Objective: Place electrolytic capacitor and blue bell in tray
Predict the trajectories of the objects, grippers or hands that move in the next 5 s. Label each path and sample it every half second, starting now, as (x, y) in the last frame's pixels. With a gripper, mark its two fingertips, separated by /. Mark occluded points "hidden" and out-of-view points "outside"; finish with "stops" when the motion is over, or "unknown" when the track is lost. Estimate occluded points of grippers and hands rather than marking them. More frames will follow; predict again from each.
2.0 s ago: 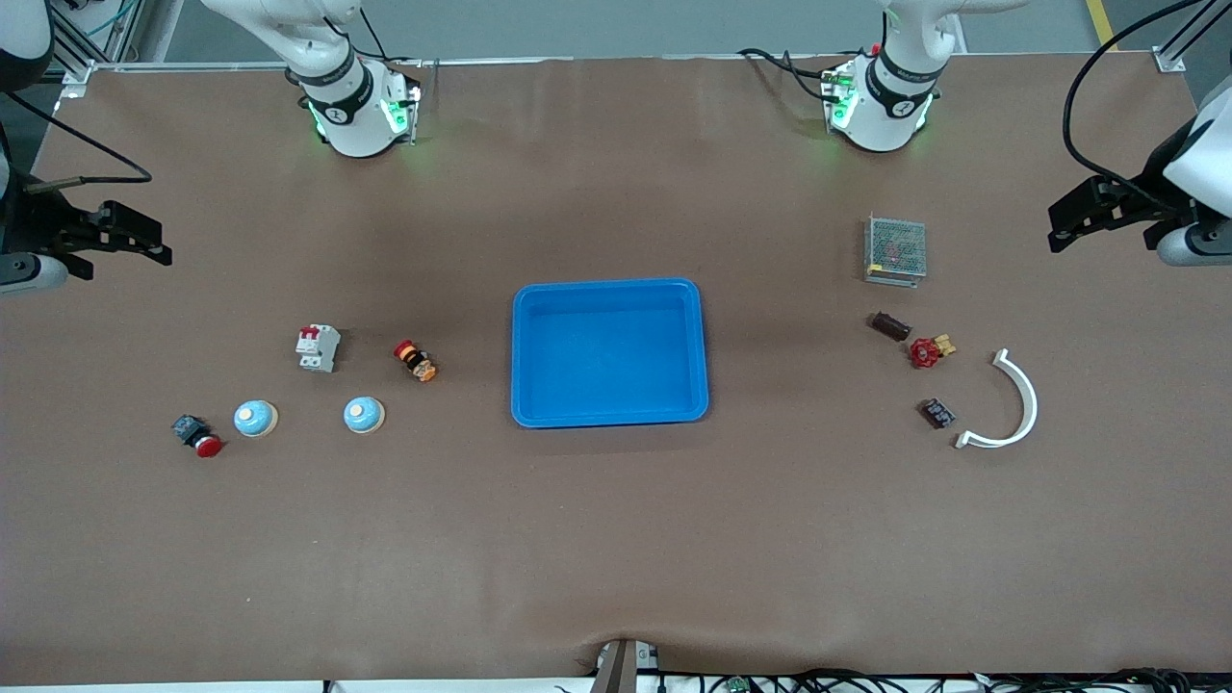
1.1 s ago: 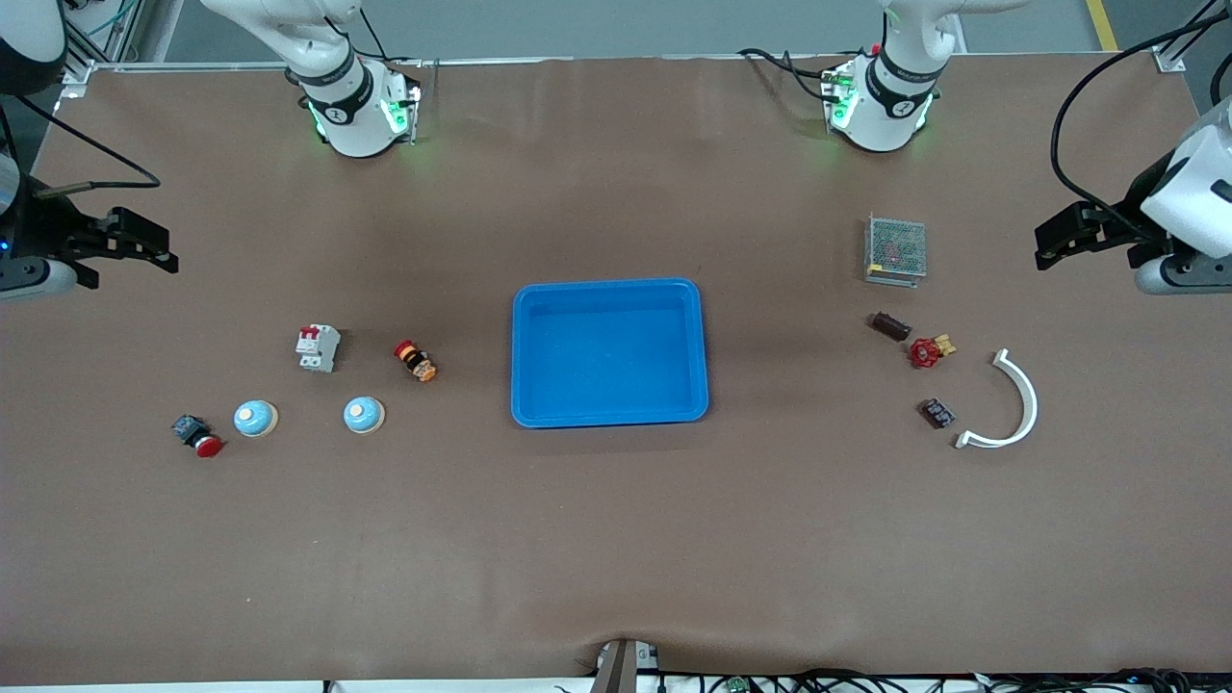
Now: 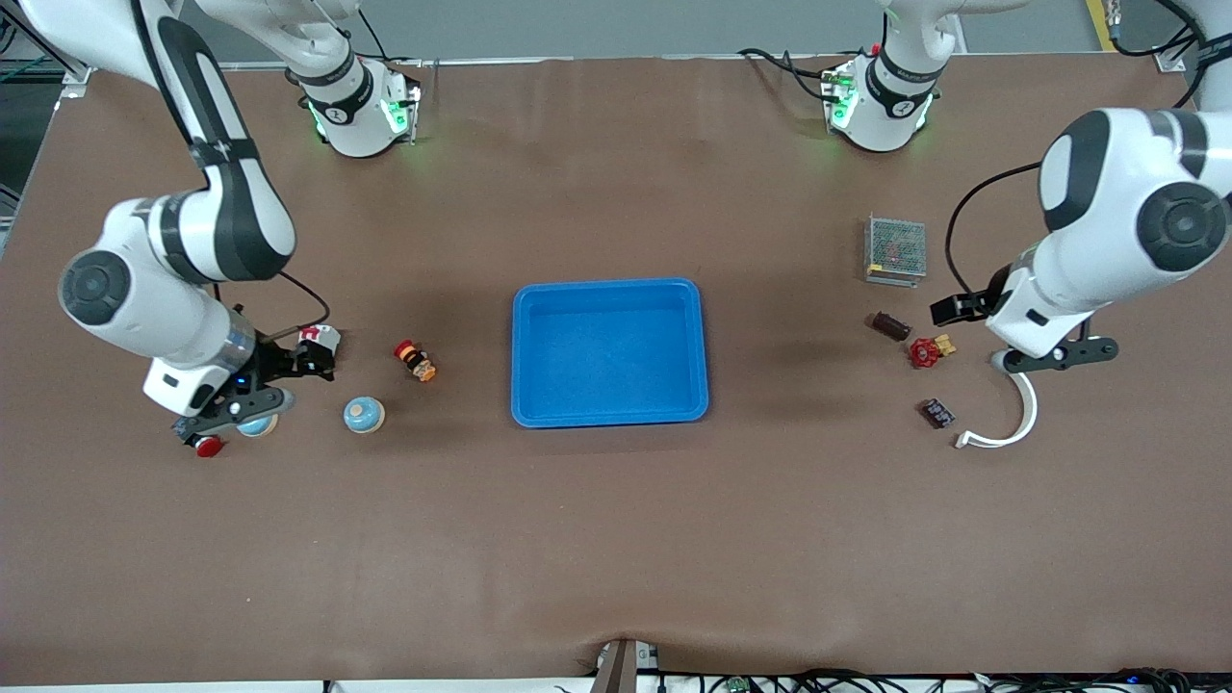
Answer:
blue bell: (364, 414) (364, 414) (364, 414) (364, 414) (364, 414) (364, 414) (363, 414) (360, 418) (362, 419) (381, 411) (407, 399)
dark brown electrolytic capacitor: (889, 325) (889, 325) (889, 325) (889, 325) (889, 328) (889, 334) (886, 340) (861, 354) (797, 352) (733, 346) (678, 341)
robot's left gripper: (940, 320)/(1002, 311) (898, 324)/(949, 305) (879, 327)/(921, 302) (874, 336)/(908, 307) (874, 337)/(894, 317) (874, 339)/(890, 324) (877, 344)/(887, 333) (849, 358)/(860, 347) (786, 354)/(797, 341) (700, 332)/(709, 317) (670, 342)/(675, 326)
robot's right gripper: (273, 394)/(329, 376) (307, 404)/(358, 386) (317, 406)/(366, 389) (327, 421)/(375, 404) (332, 426)/(379, 410) (337, 426)/(383, 410) (338, 426)/(383, 410) (345, 425)/(377, 414) (344, 429)/(376, 418) (347, 425)/(381, 415) (387, 407)/(423, 403)

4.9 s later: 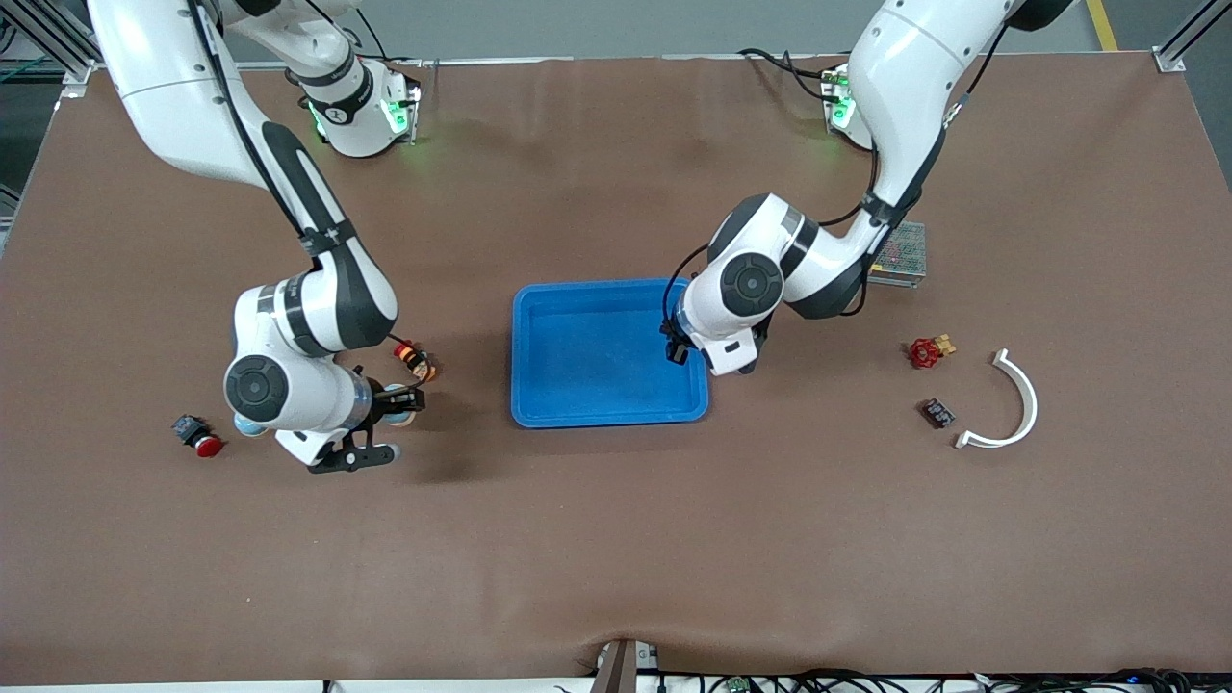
blue bell: (397, 404) (466, 373) (524, 348) (560, 334) (567, 331) (570, 329) stops
robot's left gripper: (671, 338)/(677, 323) (666, 342)/(669, 327) (661, 338)/(665, 323) (672, 364)/(681, 317) (743, 394)/(757, 339) (789, 411)/(808, 360) (842, 426)/(868, 378) (882, 428)/(913, 385) (916, 424)/(950, 390) (926, 425)/(956, 396) (922, 424)/(946, 399)
robot's right gripper: (380, 410)/(415, 405) (446, 378)/(482, 379) (518, 339)/(553, 345) (543, 329)/(576, 335) (550, 328)/(582, 333) (553, 327)/(586, 332) (558, 326)/(590, 330) (560, 327)/(592, 331) (553, 325)/(599, 331) (524, 318)/(575, 325) (403, 364)/(459, 357)

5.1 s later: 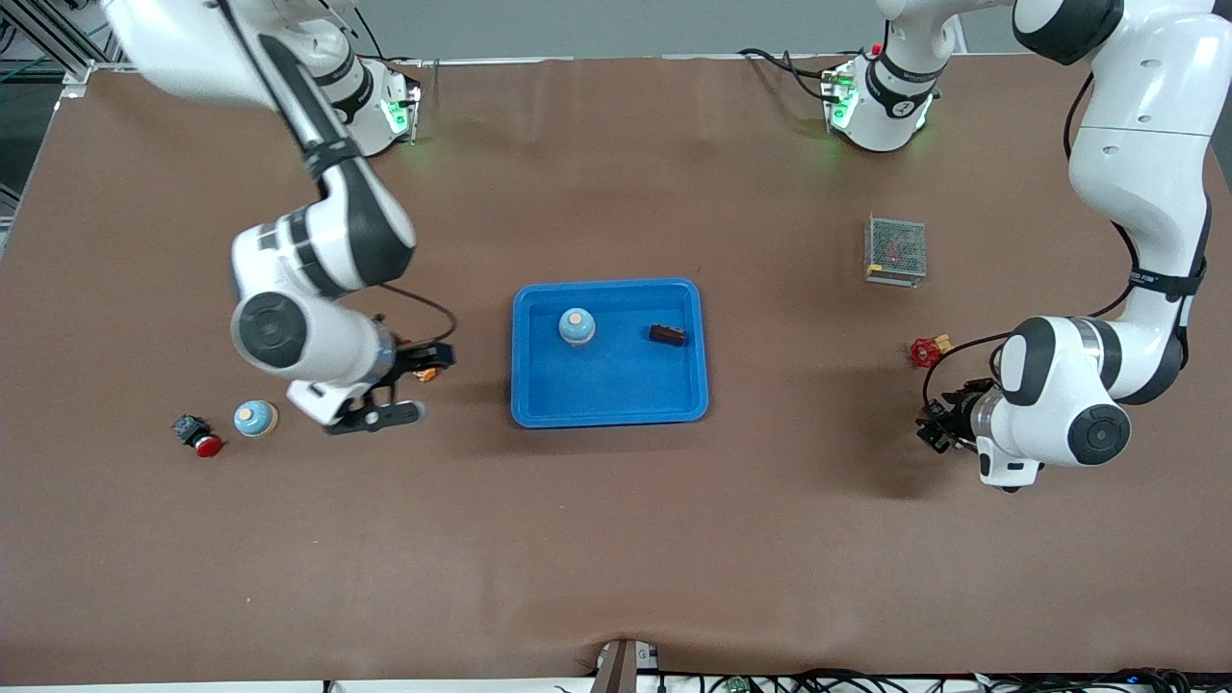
short black electrolytic capacitor: (936, 412) (936, 412) (936, 412) (908, 410) (872, 409) (835, 407) (750, 399) (695, 390) (663, 381) stops
robot's left gripper: (922, 424)/(945, 399) (925, 421)/(948, 399) (932, 415)/(945, 403) (928, 421)/(940, 408) (901, 422)/(913, 407) (829, 411)/(839, 394) (740, 398)/(746, 379) (683, 390)/(687, 371) (651, 380)/(653, 361) (654, 383)/(656, 366) (657, 390)/(660, 360)
robot's right gripper: (386, 372)/(441, 363) (316, 408)/(372, 388) (255, 441)/(306, 408) (226, 456)/(270, 412) (202, 451)/(240, 407) (226, 443)/(261, 402) (233, 440)/(268, 400) (234, 439)/(268, 399) (238, 438)/(271, 398) (243, 436)/(267, 407) (245, 437)/(269, 408)

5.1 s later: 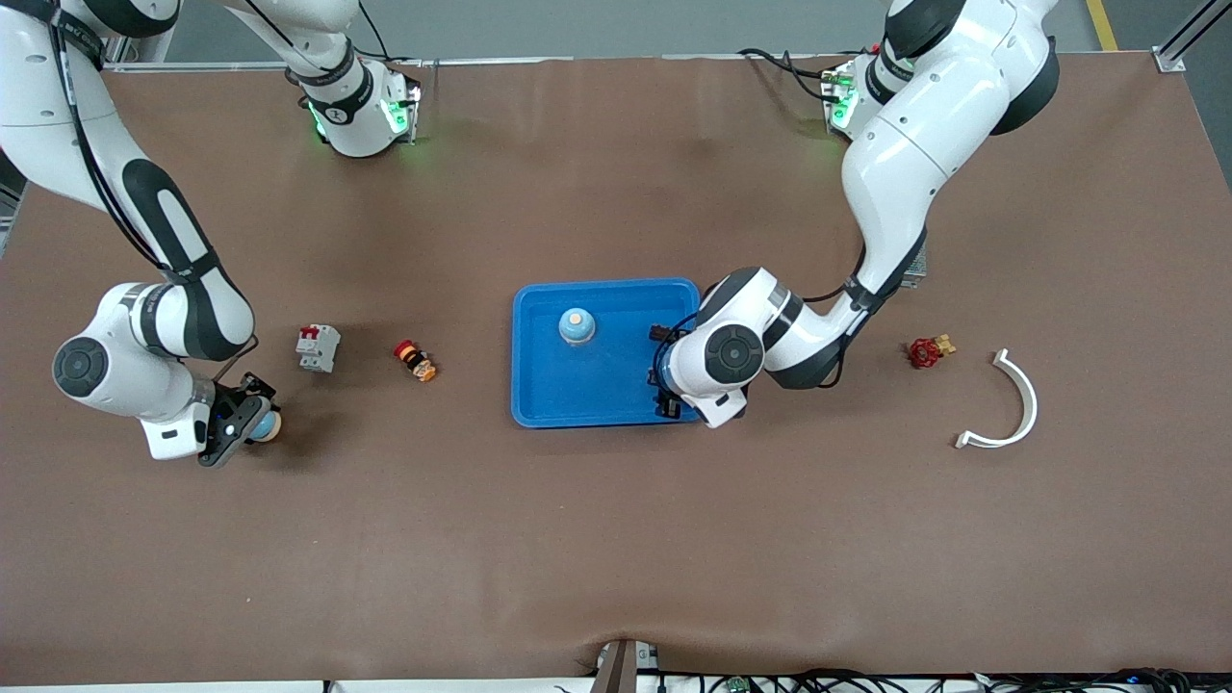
blue bell: (260, 423) (321, 419) (382, 414) (436, 406) (485, 397) (535, 387) (556, 382) (569, 378) stops
robot's left gripper: (658, 398)/(663, 360) (683, 426)/(694, 373) (746, 429)/(775, 377) (879, 399)/(933, 362) (947, 354)/(1019, 333) (1056, 292)/(1136, 289) (1055, 250)/(1134, 250) (1035, 235)/(1117, 235) stops
robot's right gripper: (248, 438)/(272, 409) (261, 445)/(290, 416) (344, 433)/(380, 412) (436, 401)/(474, 388) (482, 389)/(520, 381) (525, 382)/(563, 381) (541, 383)/(578, 384) (555, 378)/(590, 377) (560, 378)/(594, 376) stops

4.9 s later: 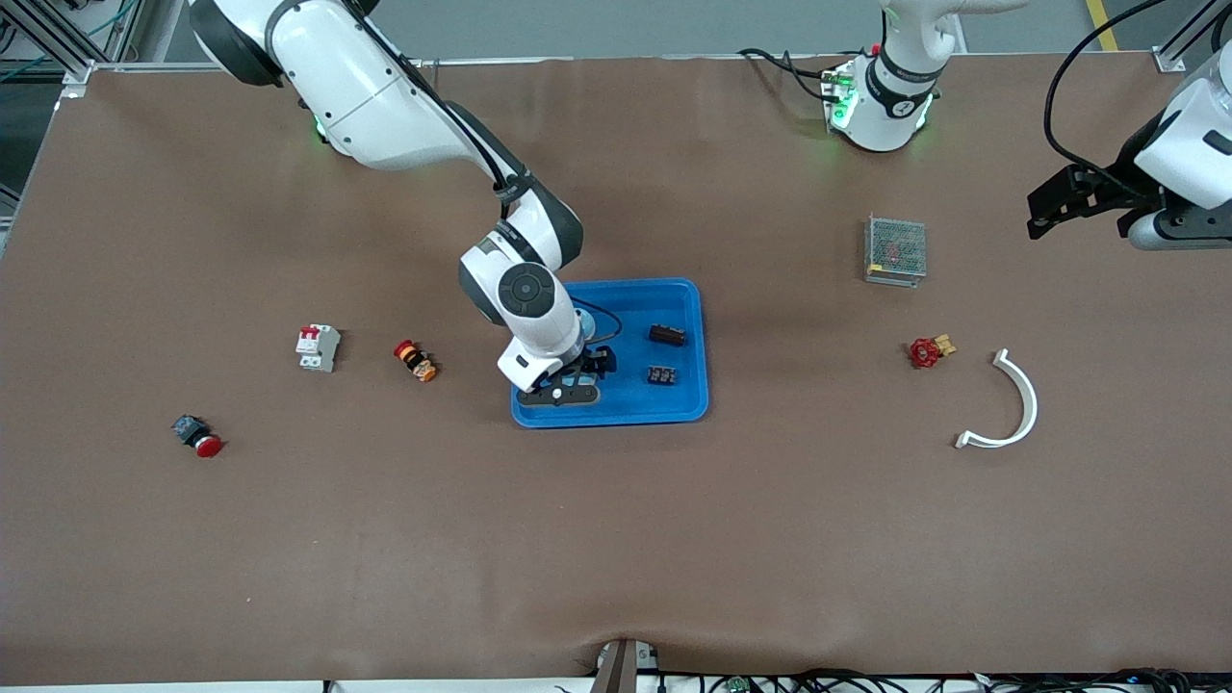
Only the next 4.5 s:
robot's right gripper: (553, 377)/(600, 374) (542, 369)/(593, 366) (518, 341)/(575, 338) (460, 288)/(524, 282) (360, 267)/(432, 256) (278, 273)/(353, 266) (168, 280)/(246, 278) (67, 275)/(146, 283) (45, 272)/(127, 281) (51, 272)/(132, 281)

